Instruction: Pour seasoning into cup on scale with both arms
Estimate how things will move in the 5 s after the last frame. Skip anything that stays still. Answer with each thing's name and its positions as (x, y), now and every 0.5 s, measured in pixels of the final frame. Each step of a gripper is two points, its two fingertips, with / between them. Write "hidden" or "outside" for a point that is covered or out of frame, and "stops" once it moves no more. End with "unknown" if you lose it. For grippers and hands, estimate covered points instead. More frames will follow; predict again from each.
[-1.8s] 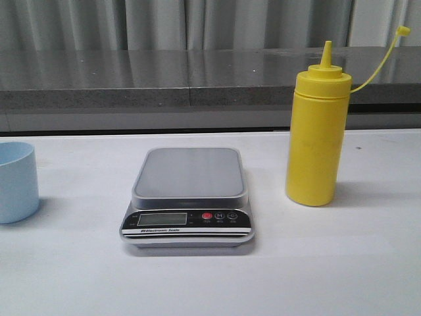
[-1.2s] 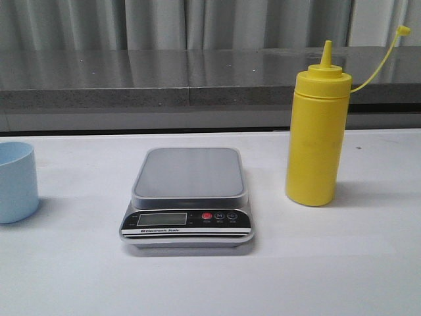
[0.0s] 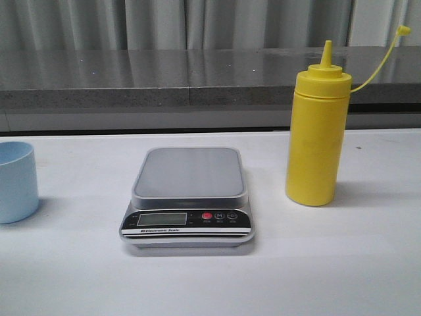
light blue cup: (6, 182) (6, 182) (6, 182) (5, 182) (3, 178) (16, 162) (88, 125) (163, 123) (187, 140) stops
robot's left gripper: outside outside outside outside outside outside (53, 73)/(55, 72) (154, 85)/(156, 84) (182, 102)/(183, 102) (167, 108)/(203, 102) (106, 23)/(149, 14)

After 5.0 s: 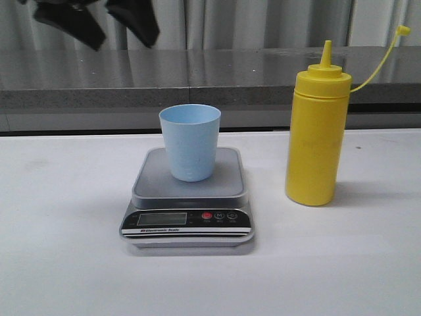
robot's left gripper: (106, 23)/(149, 14) outside outside stops
robot's right gripper: outside outside outside outside outside outside outside (419, 104)/outside (359, 140)/(409, 128) (326, 136)/(371, 126) (307, 134)/(349, 124)

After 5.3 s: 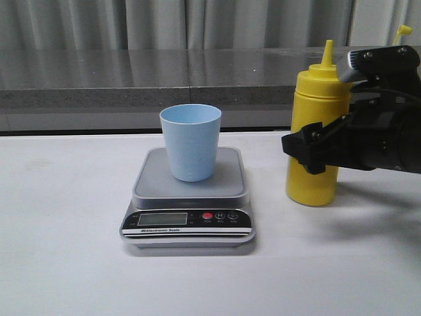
yellow squeeze bottle: (318, 133) (319, 132) (333, 107) (305, 96) (292, 86) (284, 82) (283, 72) (301, 62) (317, 75) (332, 87) (340, 100)
robot's right gripper: (304, 141)/(345, 131) (308, 142)/(342, 134) (323, 124)/(355, 101) (303, 122)/(316, 87) (297, 110)/(294, 72) (290, 98)/(275, 62) (287, 96)/(275, 59) (296, 69)/(318, 36) (334, 73)/(365, 51) (349, 93)/(382, 83) (324, 123)/(352, 113)

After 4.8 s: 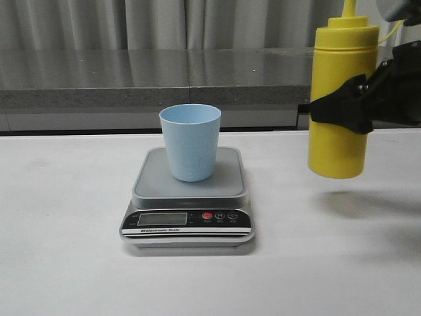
yellow squeeze bottle: (342, 94) (336, 109) (330, 124) (326, 136) (326, 136) (333, 138) (330, 139) stops
robot's right gripper: (330, 105)/(360, 96) (318, 136)/(345, 126) (315, 147)/(341, 137) (315, 146)/(342, 137) (315, 147)/(343, 137) (313, 151)/(346, 140) (314, 152)/(347, 141) (326, 163)/(360, 153) (367, 155)/(406, 148) (409, 121)/outside outside

